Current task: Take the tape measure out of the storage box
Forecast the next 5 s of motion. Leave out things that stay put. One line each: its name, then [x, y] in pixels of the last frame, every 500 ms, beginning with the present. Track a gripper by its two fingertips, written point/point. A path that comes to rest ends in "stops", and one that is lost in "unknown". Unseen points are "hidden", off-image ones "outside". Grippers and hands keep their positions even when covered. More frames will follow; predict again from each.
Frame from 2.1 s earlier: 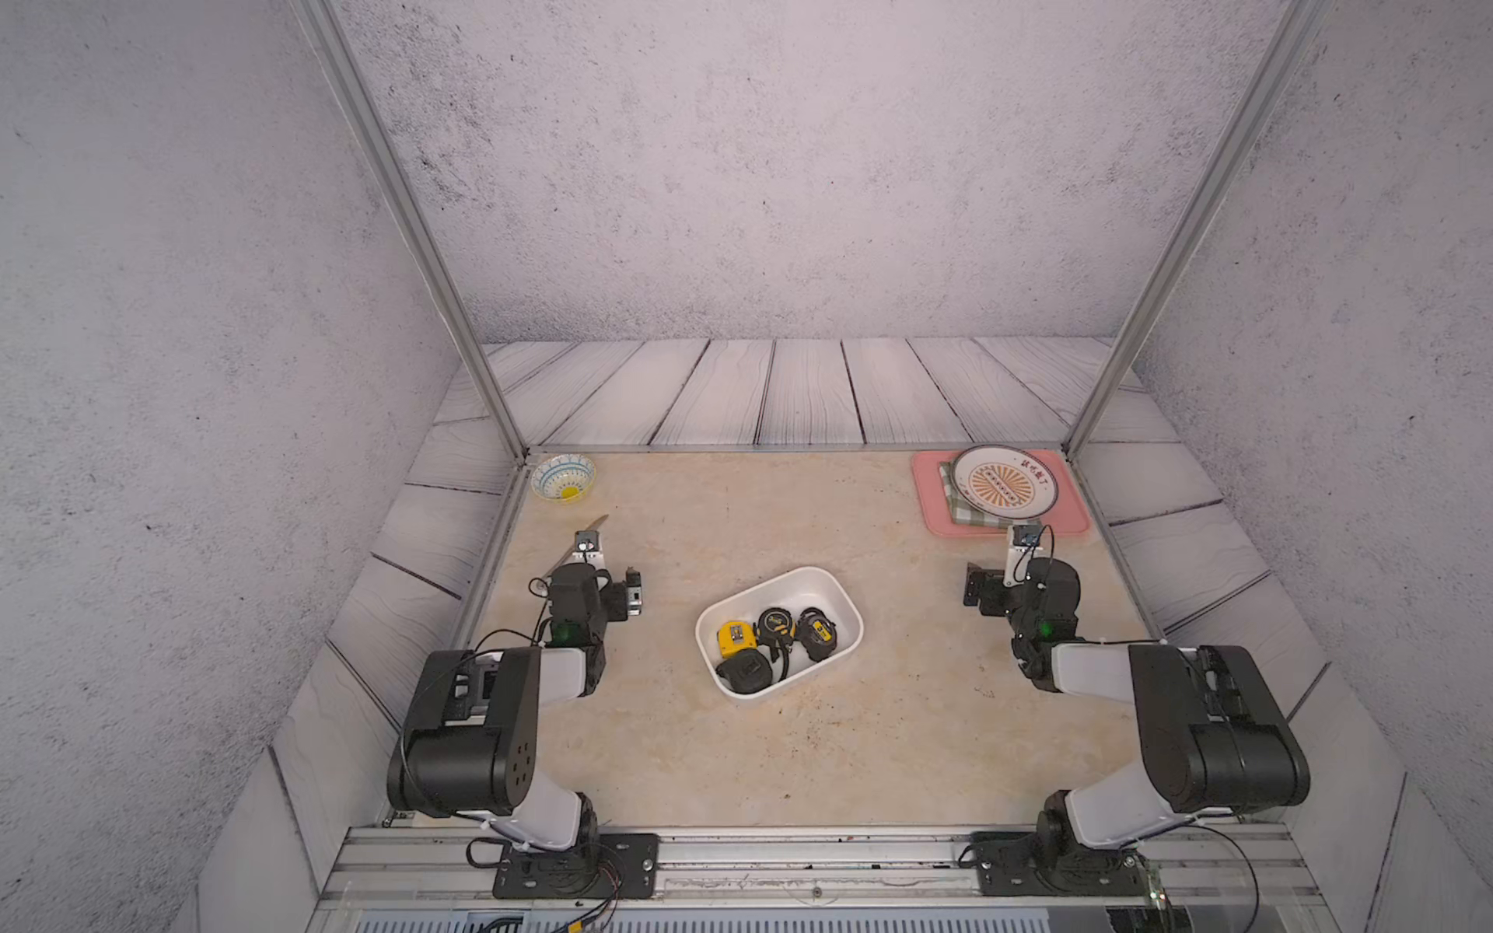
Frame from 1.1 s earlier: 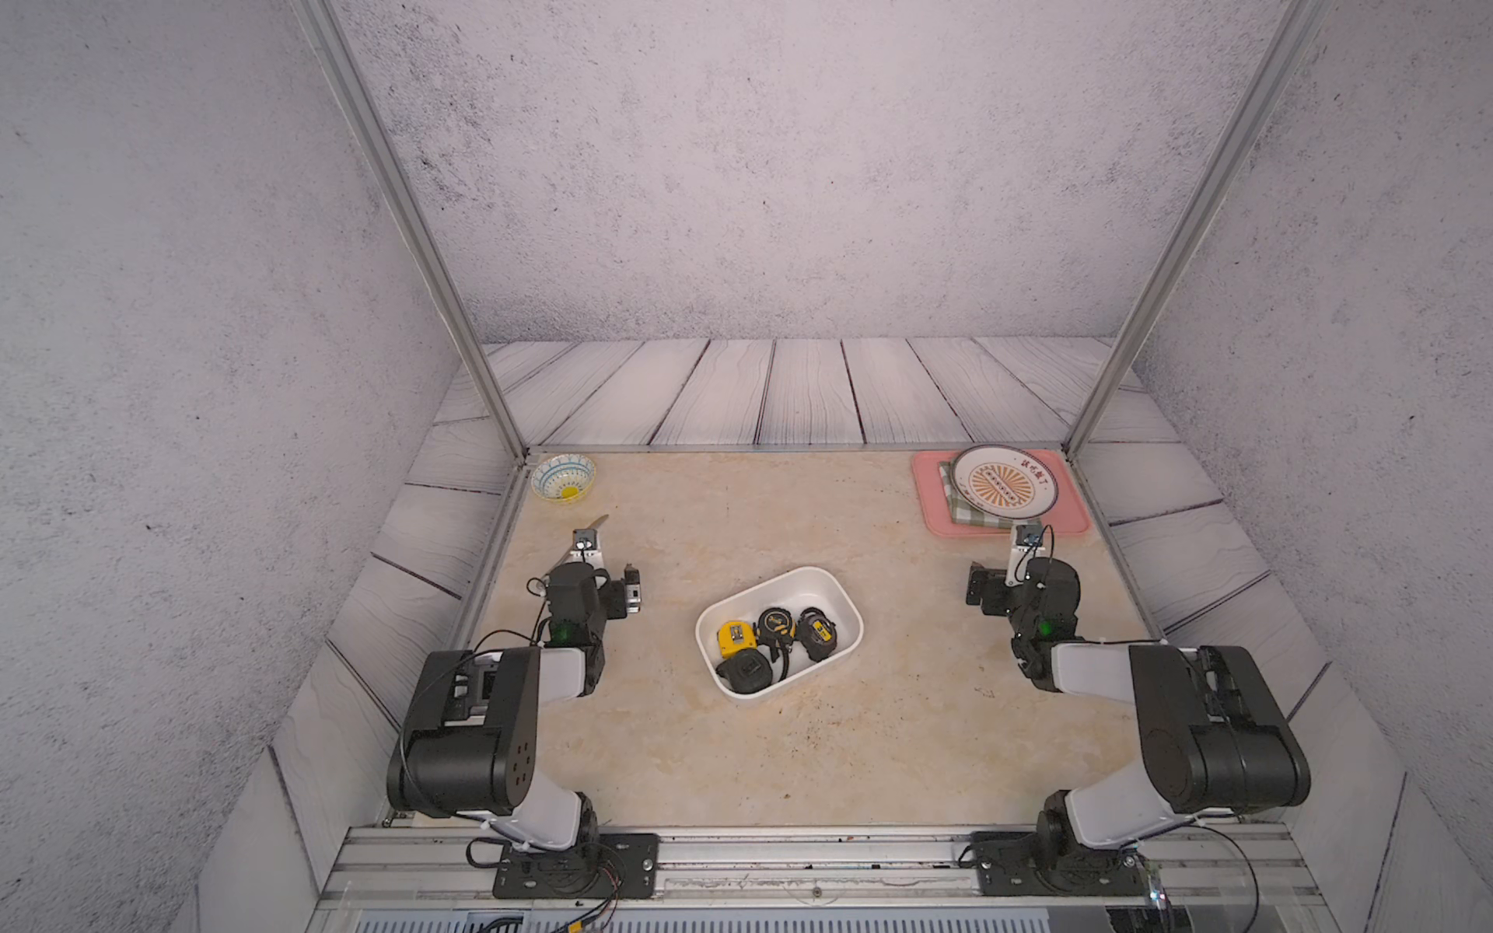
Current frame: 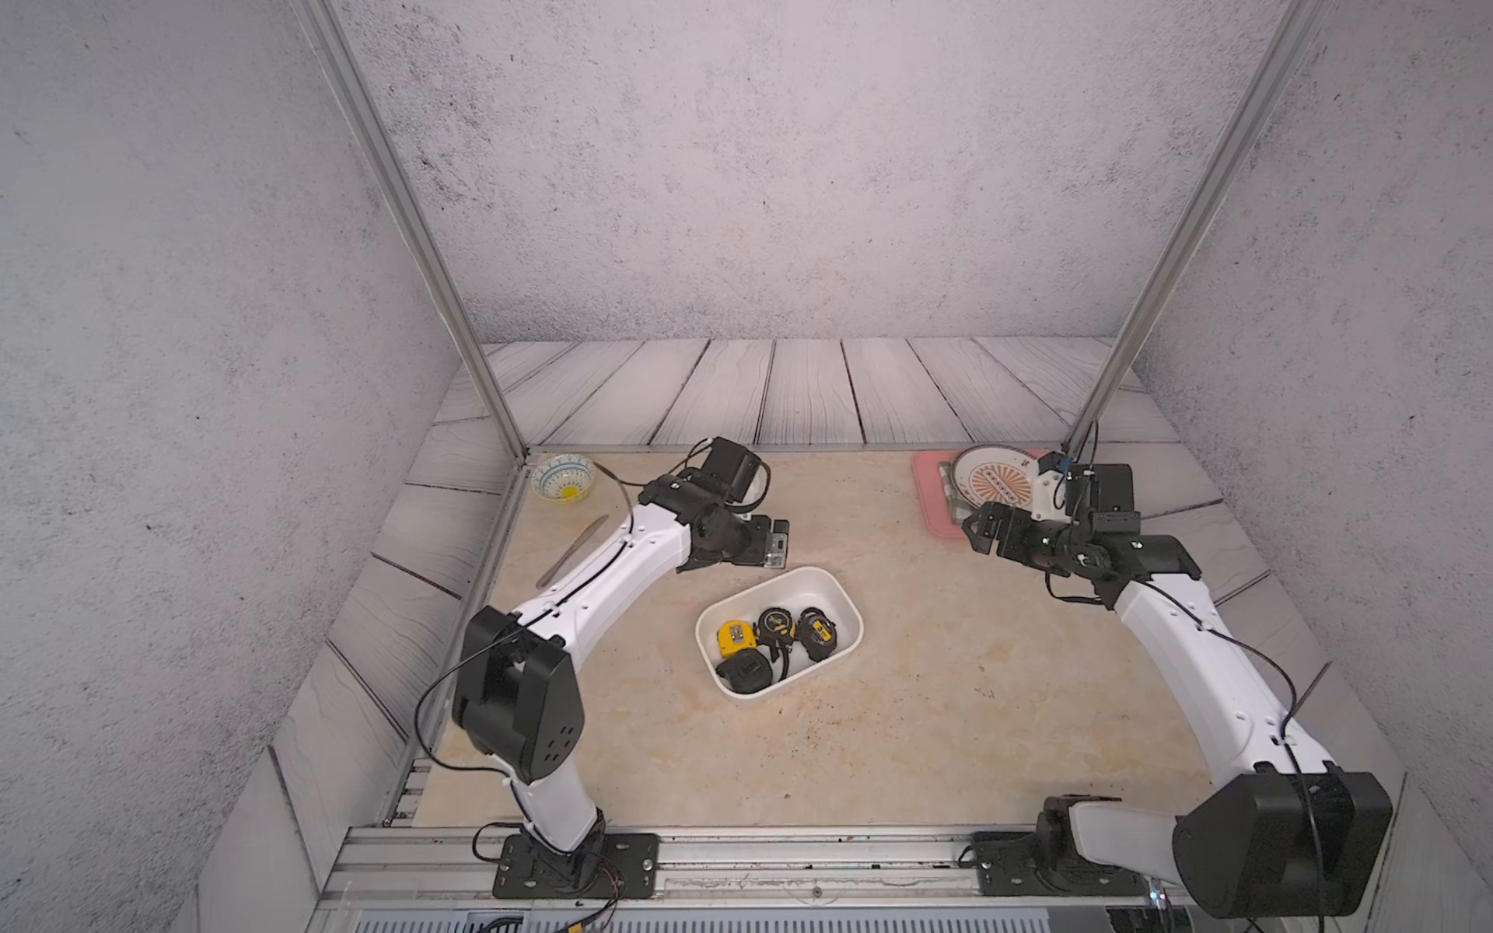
black tape measure with yellow markings: [775, 625] [775, 625] [775, 625] [775, 625] [775, 625] [775, 625] [776, 620] [773, 598] [787, 546] [819, 518] [837, 520]
robot's left gripper: [728, 552]/[786, 555] [757, 589]/[815, 604] [740, 629]/[794, 651] [745, 622]/[792, 653] [754, 617]/[795, 654] [763, 618]/[795, 650] [758, 613]/[789, 644] [749, 576]/[783, 608] [764, 530]/[808, 553] [798, 521]/[846, 520] [824, 543]/[858, 512]
robot's right gripper: [964, 525]/[1019, 542] [969, 545]/[1026, 562] [970, 550]/[1029, 565] [972, 550]/[1032, 565] [973, 546]/[1032, 562] [972, 545]/[1031, 560] [970, 545]/[1029, 560] [964, 542]/[1020, 557] [944, 537]/[991, 553] [911, 527]/[950, 537] [880, 534]/[918, 532]

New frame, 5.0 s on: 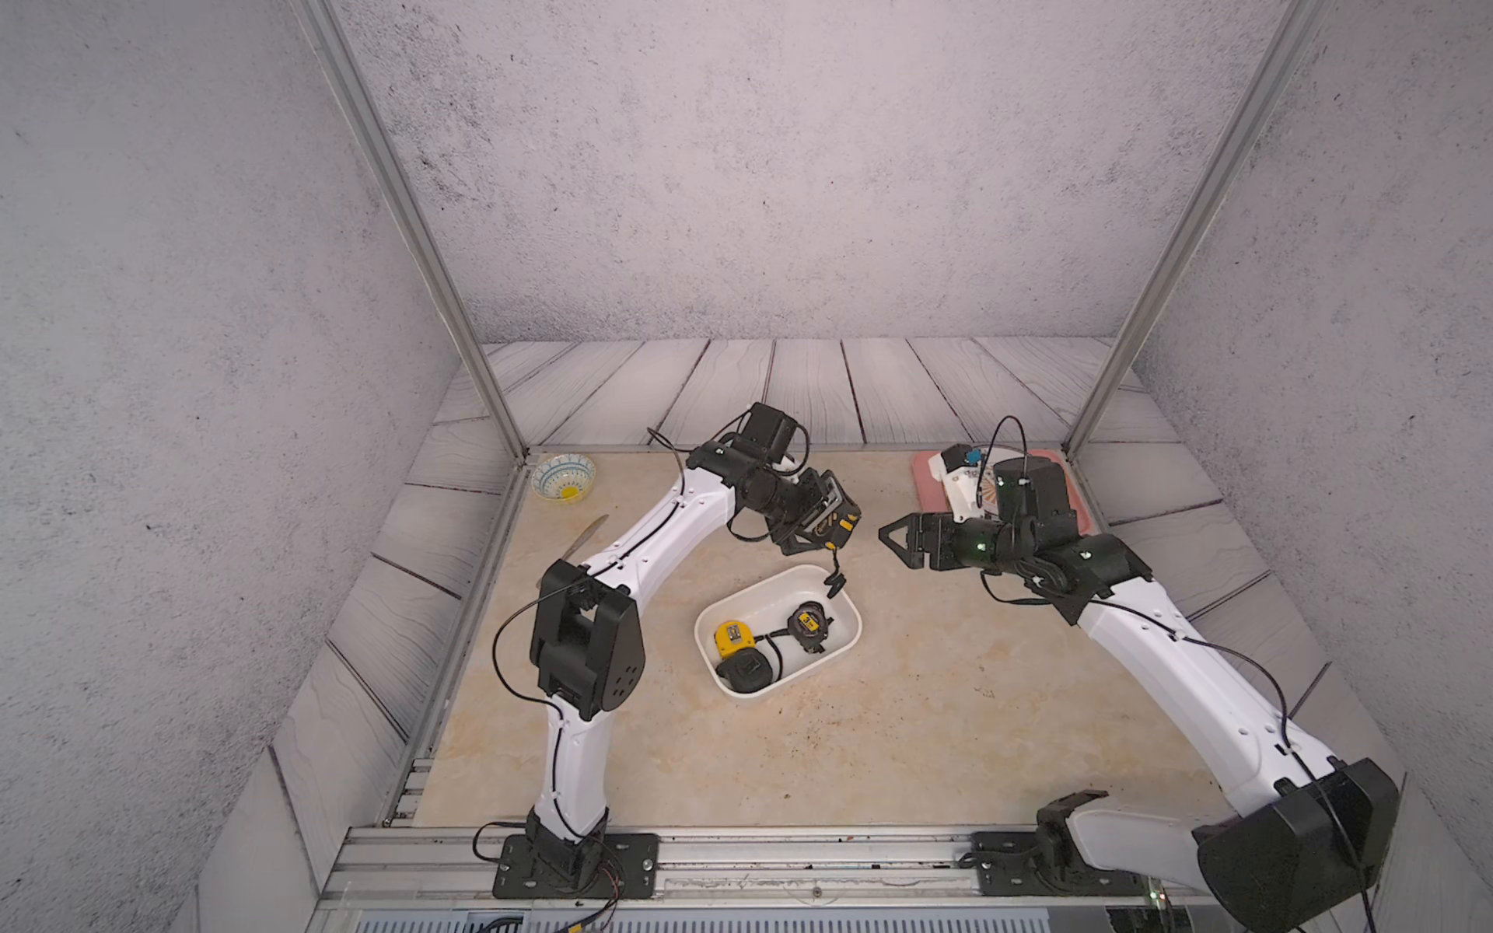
black tape measure with yellow markings: [837, 520] [850, 502] [855, 494] [855, 501] [854, 505] [856, 503] [876, 505] [960, 559] [981, 609] [980, 622] [985, 626]
robot's left gripper: [824, 543]/[858, 512] [848, 511]/[870, 468] [850, 520]/[870, 476] [855, 520]/[873, 475] [856, 525]/[874, 479] [857, 520]/[873, 475] [846, 527]/[865, 472] [805, 514]/[837, 467] [729, 562]/[784, 559] [738, 570]/[793, 576] [742, 573]/[797, 581]
robot's right gripper: [880, 534]/[918, 532] [864, 529]/[905, 525] [860, 525]/[902, 521] [843, 514]/[884, 510] [838, 511]/[872, 509] [842, 500]/[860, 498] [861, 508]/[879, 508] [960, 542]/[976, 552] [969, 604]/[982, 619] [972, 615]/[984, 631] [971, 617]/[988, 638]

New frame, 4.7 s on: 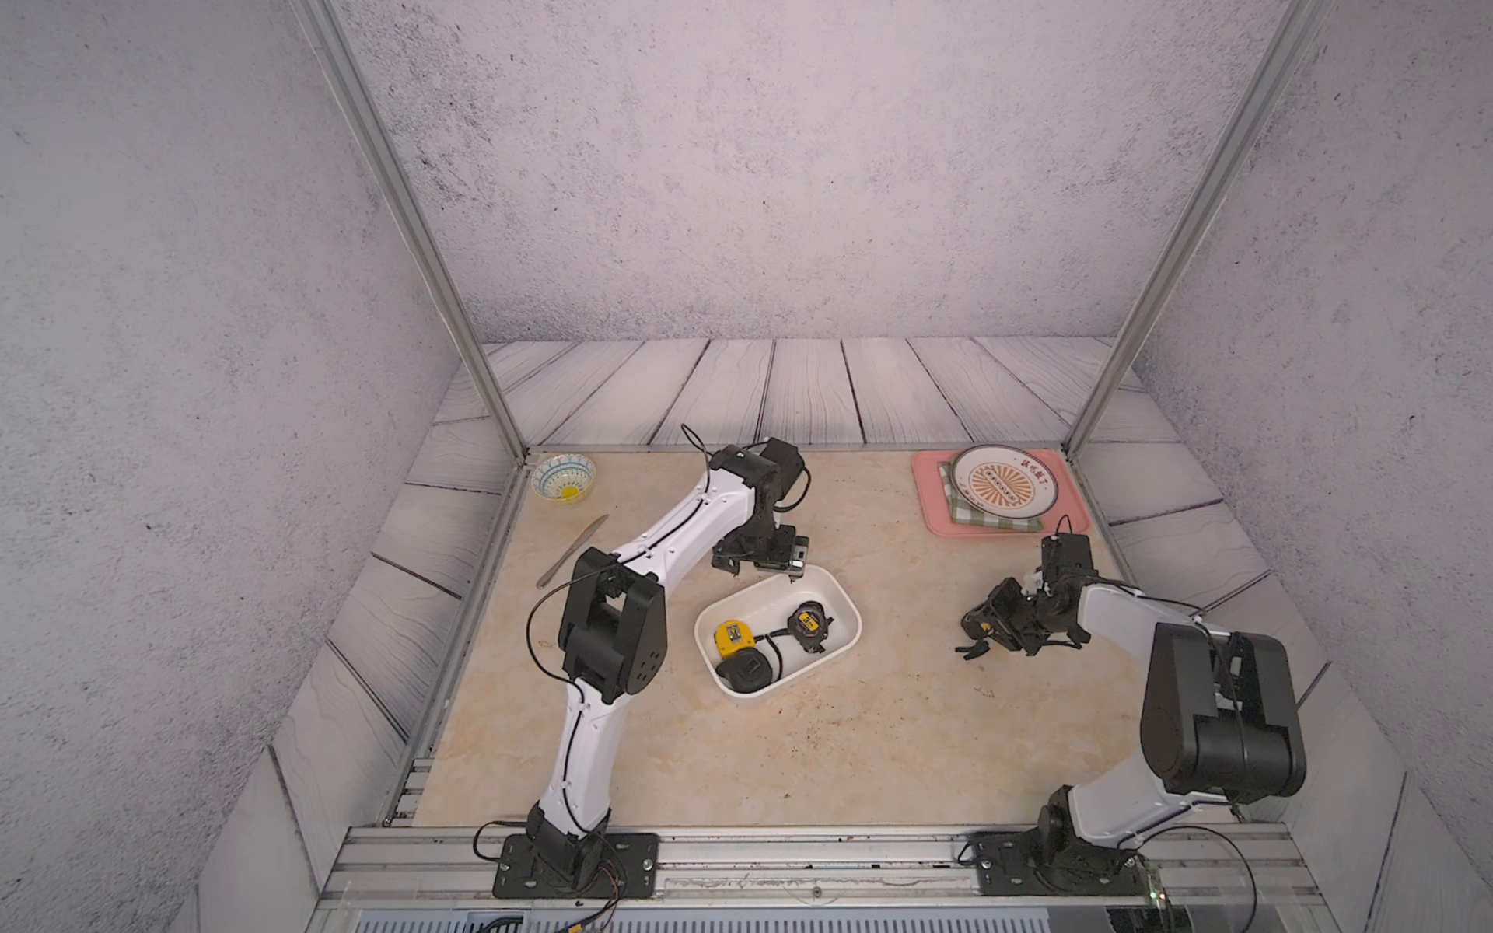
black tape measure with yellow label: [810, 623] [810, 623] [810, 623] [810, 623] [810, 623] [809, 620] [805, 592] [811, 517] [846, 504] [868, 487] [875, 486]
robot's left gripper: [740, 572]/[794, 578] [742, 573]/[797, 581] [755, 581]/[811, 591] [780, 608]/[833, 627] [785, 615]/[836, 636] [794, 621]/[822, 633] [788, 590]/[823, 604] [785, 514]/[825, 510] [846, 528]/[870, 496] [866, 498]/[876, 456] [879, 504]/[884, 460]
robot's right gripper: [972, 616]/[984, 631] [969, 618]/[994, 648] [978, 615]/[1020, 661] [997, 579]/[1043, 624] [994, 583]/[1040, 627] [995, 584]/[1040, 626] [985, 575]/[1025, 616] [937, 559]/[975, 585] [885, 519]/[924, 525] [858, 513]/[898, 511] [854, 493]/[892, 490]

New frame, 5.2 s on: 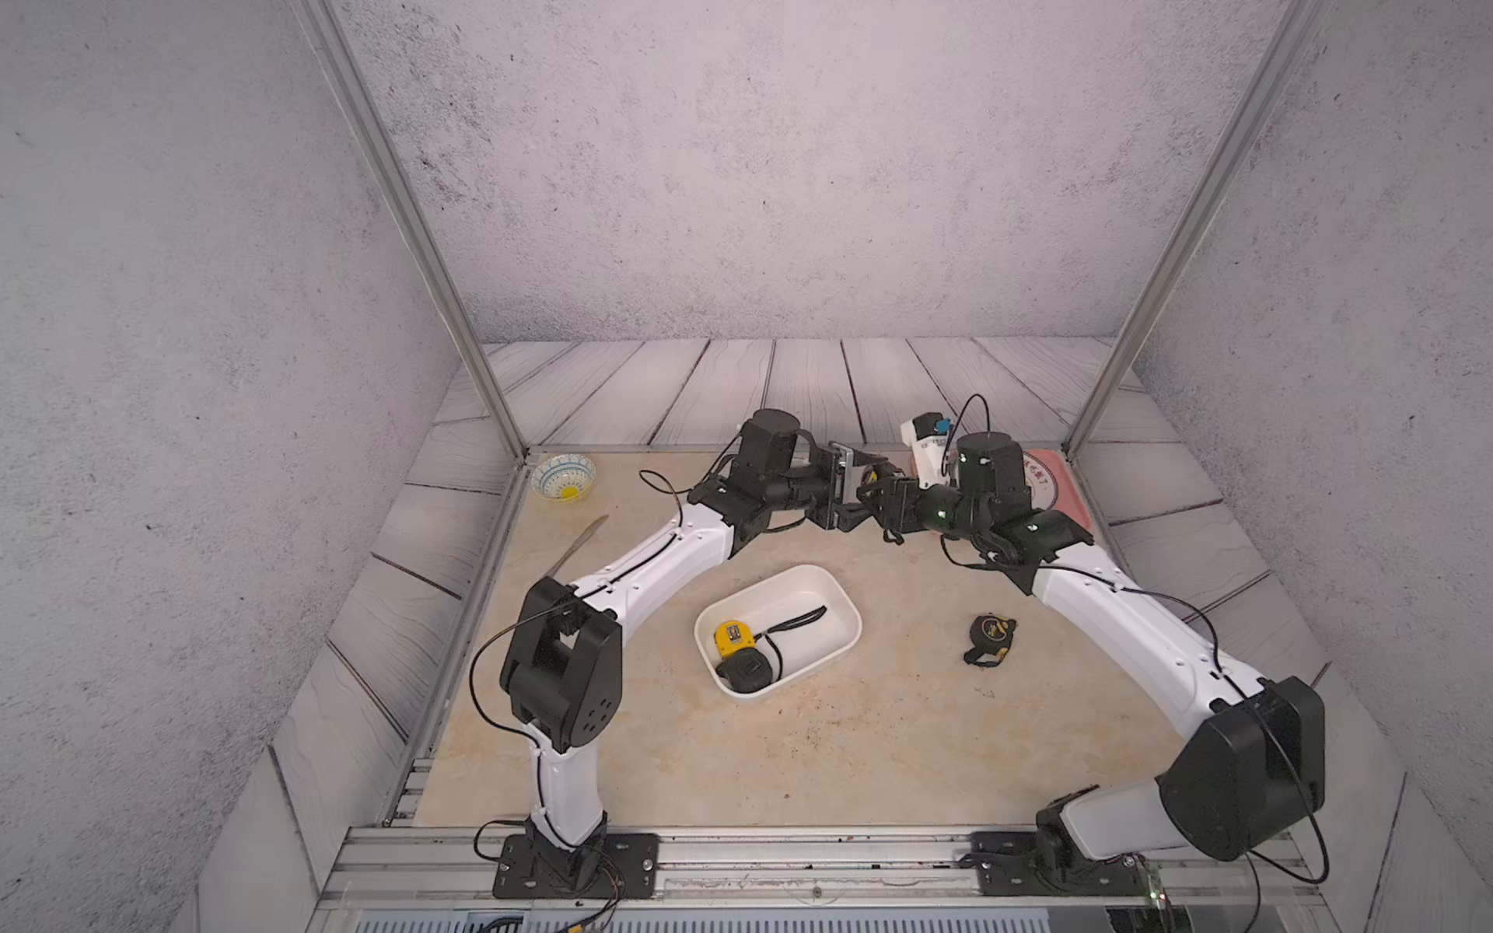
black tape measure with yellow label: [877, 487] [882, 478] [921, 504] [938, 522] [924, 562] [920, 589] [927, 595] stops
robot's left gripper: [881, 504]/[886, 460] [885, 497]/[890, 454] [870, 524]/[885, 479] [817, 542]/[849, 503] [745, 559]/[794, 547] [727, 557]/[778, 550] [724, 558]/[777, 551] [719, 561]/[775, 556] [723, 596]/[777, 598] [728, 619]/[780, 628] [723, 652]/[776, 665]
robot's right gripper: [857, 492]/[882, 490] [863, 485]/[880, 484] [902, 506]/[918, 511] [919, 523]/[932, 532] [905, 560]/[917, 572] [900, 587]/[913, 600] [899, 576]/[933, 610] [917, 561]/[959, 593] [946, 547]/[997, 573] stops

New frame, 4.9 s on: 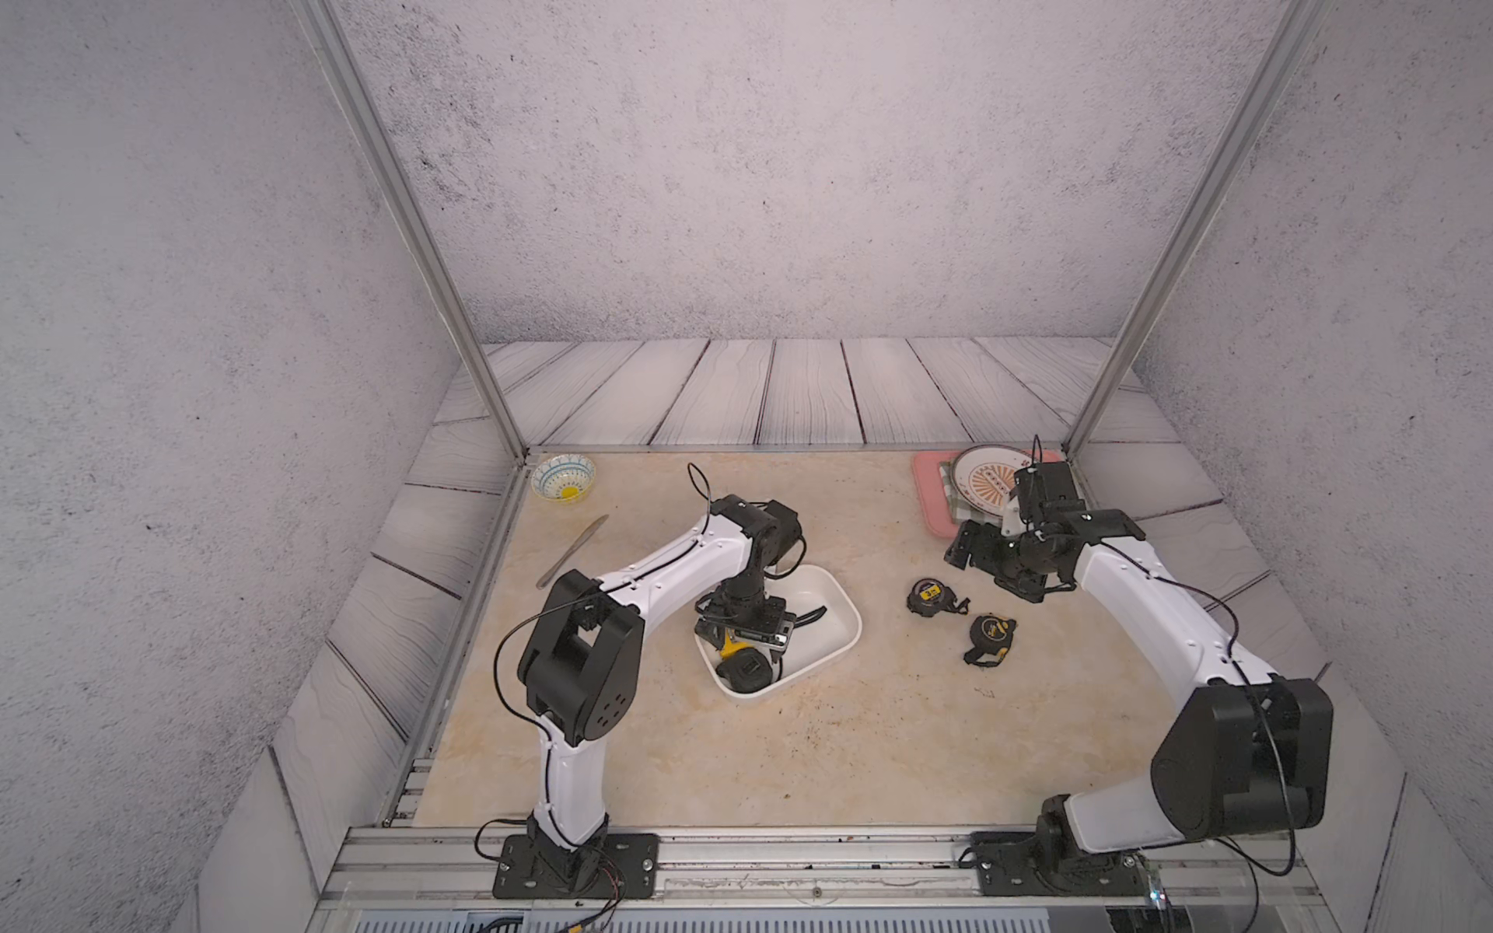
robot's left gripper: [723, 648]/[776, 661] [723, 656]/[774, 671] [724, 661]/[774, 675] [753, 649]/[765, 653] [739, 655]/[769, 665] [726, 645]/[766, 656] [720, 658]/[766, 666] [725, 669]/[773, 673] [721, 672]/[772, 671] [716, 676]/[770, 669] [717, 685]/[771, 678]

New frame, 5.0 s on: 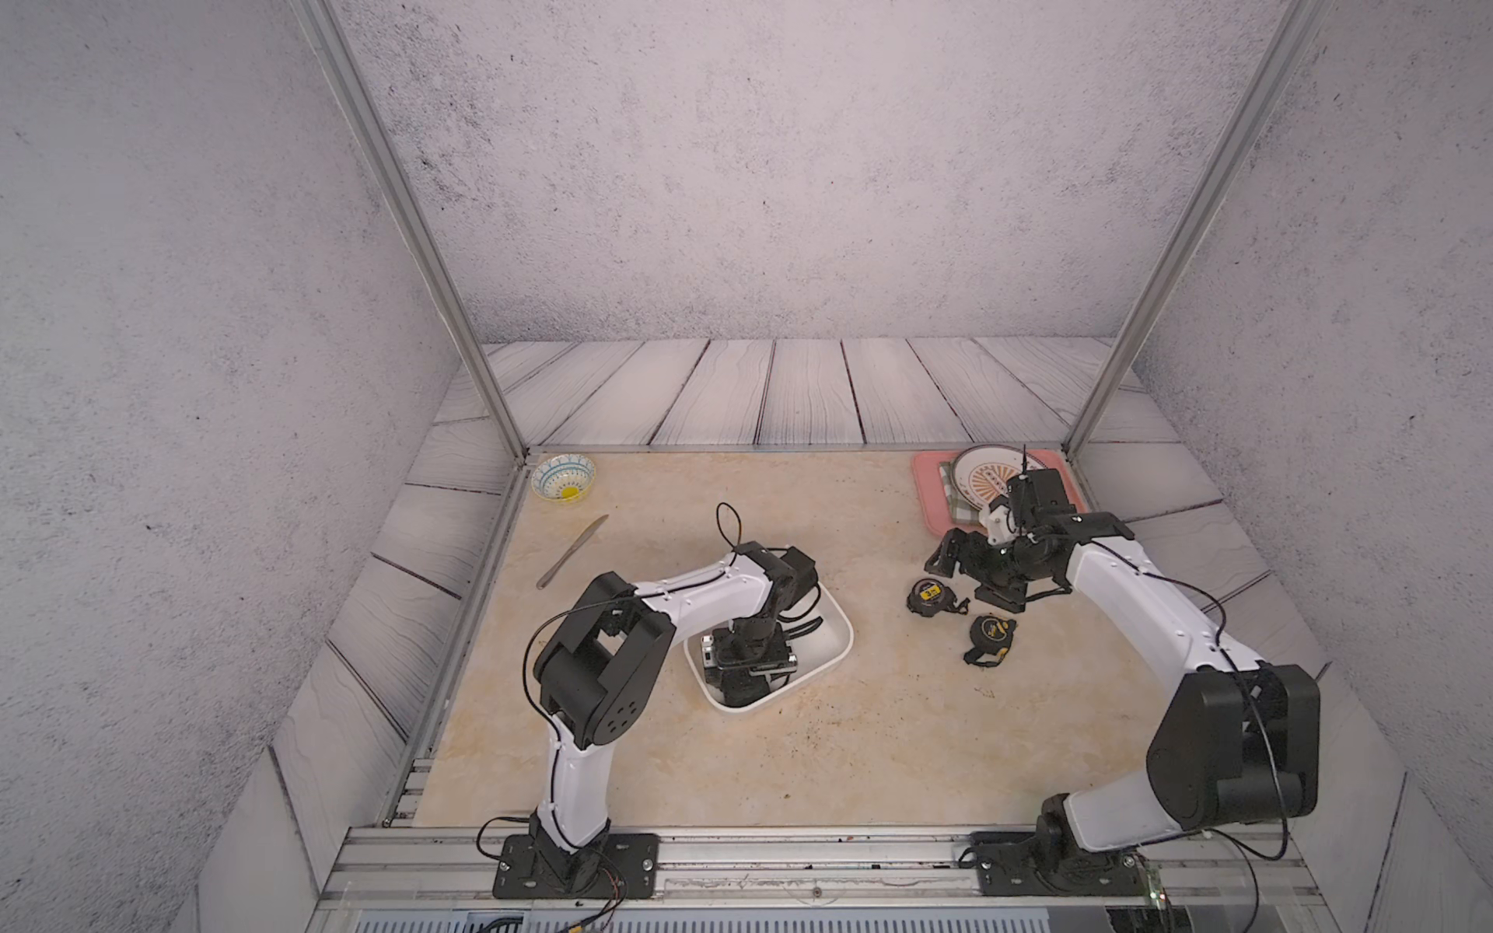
plain black tape measure: [742, 683] [749, 683] [765, 653] [778, 578] [805, 527] [828, 484] [837, 455] [843, 465] [848, 477] stops
robot's left gripper: [717, 685]/[771, 678] [729, 688]/[768, 684] [743, 655]/[786, 650] [757, 579]/[802, 571] [786, 530]/[830, 516] [820, 502]/[846, 477] [842, 448]/[850, 410] [848, 477]/[846, 432] [855, 500]/[856, 453] stops
robot's right gripper: [926, 567]/[973, 594] [925, 570]/[972, 596] [925, 570]/[973, 597] [921, 554]/[966, 580] [906, 517]/[936, 544] [905, 497]/[929, 531] [907, 495]/[931, 527] [905, 487]/[933, 505] [875, 482]/[908, 477] [846, 501]/[883, 490] [834, 503]/[872, 492]

